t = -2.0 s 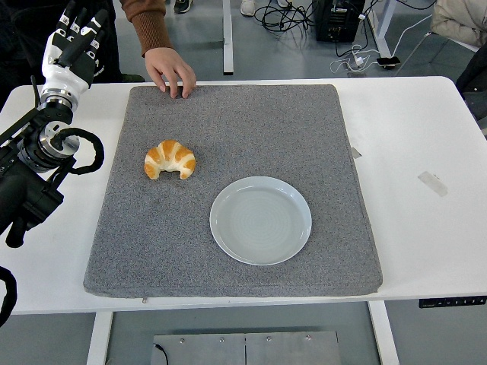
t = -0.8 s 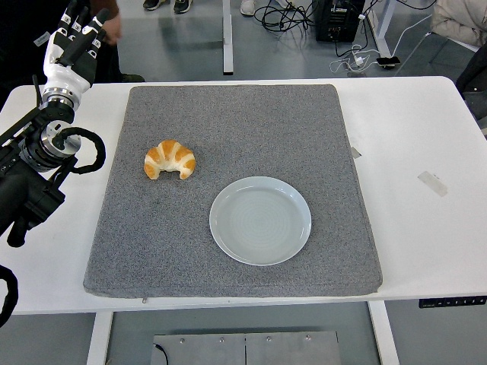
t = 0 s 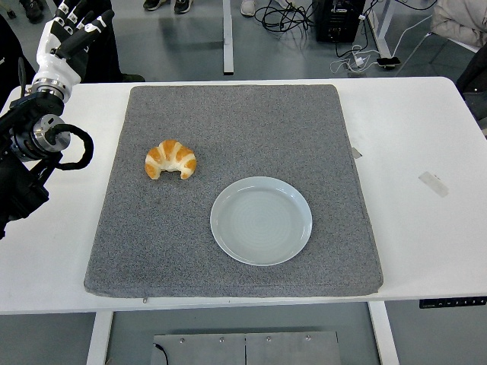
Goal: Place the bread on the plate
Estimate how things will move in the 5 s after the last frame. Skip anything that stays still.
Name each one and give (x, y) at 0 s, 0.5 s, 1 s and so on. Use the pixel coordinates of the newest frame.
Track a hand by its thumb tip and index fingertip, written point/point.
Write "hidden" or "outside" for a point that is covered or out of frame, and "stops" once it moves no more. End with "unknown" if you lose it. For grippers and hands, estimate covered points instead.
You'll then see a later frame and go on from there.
left robot hand: (113, 12)/(84, 1) (134, 35)/(100, 1) (169, 53)/(149, 1) (169, 91)/(171, 22) (149, 134)/(159, 69) (156, 156)/(174, 95) (166, 170)/(189, 114) (168, 178)/(192, 124) (170, 178)/(193, 130) (176, 177)/(194, 143) (177, 165)/(193, 141)

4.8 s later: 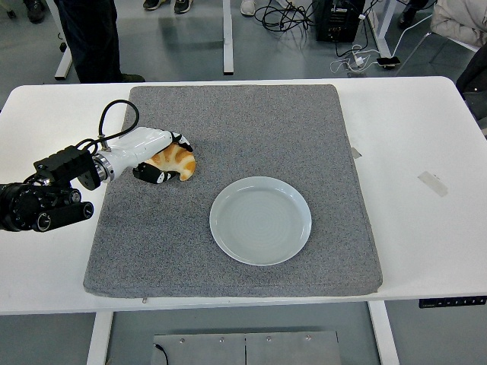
golden croissant: (170, 160) (170, 139) (181, 101) (215, 89) (255, 125) (277, 173) (276, 202) (269, 216) (267, 219) (265, 217) (264, 214)
left robot hand: (177, 174)/(193, 150) (177, 152)/(193, 130) (190, 114)/(205, 92) (222, 104)/(241, 80) (260, 138)/(284, 119) (280, 184)/(305, 169) (276, 211)/(301, 197) (269, 223)/(293, 210) (267, 227)/(293, 213) (258, 230)/(297, 206) (257, 189)/(297, 147)

